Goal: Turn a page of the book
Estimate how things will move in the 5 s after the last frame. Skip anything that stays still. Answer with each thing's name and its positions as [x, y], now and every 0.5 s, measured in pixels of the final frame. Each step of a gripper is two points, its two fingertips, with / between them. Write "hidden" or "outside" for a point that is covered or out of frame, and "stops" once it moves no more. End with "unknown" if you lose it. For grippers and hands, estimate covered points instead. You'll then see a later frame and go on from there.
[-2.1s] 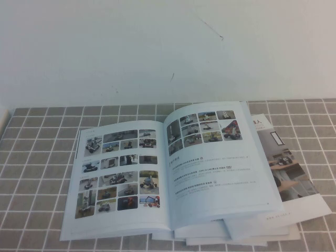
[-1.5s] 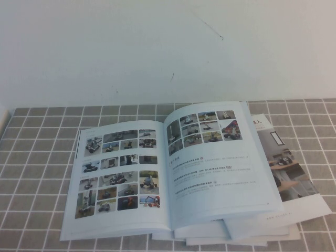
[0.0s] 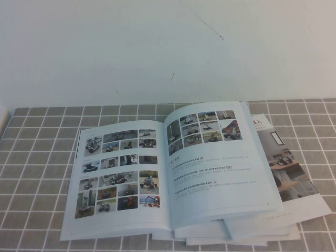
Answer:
robot's left gripper: outside outside outside [67, 157]/[67, 157] [105, 169]/[105, 169] [113, 188]/[113, 188] stops
robot's right gripper: outside outside outside outside [276, 147]/[277, 147] [244, 144]/[257, 141] [244, 153]/[257, 151] [226, 148]/[237, 149] [213, 128]/[221, 132] [209, 111]/[216, 115] [186, 109]/[190, 114]

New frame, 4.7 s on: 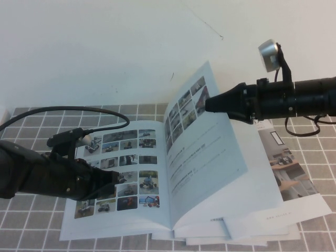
white booklet with robot photos: [171, 166] [170, 170] [170, 169] [171, 167] [171, 169] [148, 170] [124, 171] [121, 167] [120, 168] [119, 175] [119, 179]
robot's left gripper: [113, 188]/[113, 188] [113, 187]/[113, 187] [114, 187]/[114, 187] [115, 186]/[115, 186] [115, 186]/[115, 186] [115, 186]/[115, 186] [114, 157]/[114, 157] [106, 105]/[106, 105] [129, 111]/[129, 111] [131, 155]/[131, 155] [136, 184]/[136, 184]
robot's right gripper: [207, 106]/[213, 111] [168, 119]/[173, 123] [231, 86]/[236, 92] [264, 139]/[275, 140] [251, 150]/[260, 155] [211, 103]/[215, 110] [151, 125]/[156, 127] [144, 146]/[150, 147] [140, 161]/[147, 161] [178, 177]/[179, 177] [214, 194]/[214, 194]

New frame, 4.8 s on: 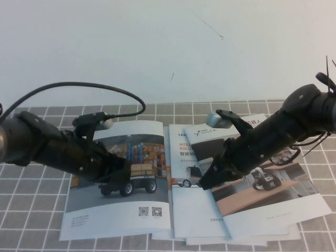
robot's left gripper: [130, 175]/[130, 175] [142, 183]/[142, 183] [104, 127]/[104, 127] [24, 166]/[24, 166] [0, 218]/[0, 218] [6, 219]/[6, 219] outside outside outside outside outside
robot's right gripper: [203, 186]/[203, 186] [220, 191]/[220, 191] [316, 106]/[316, 106] outside outside outside stops

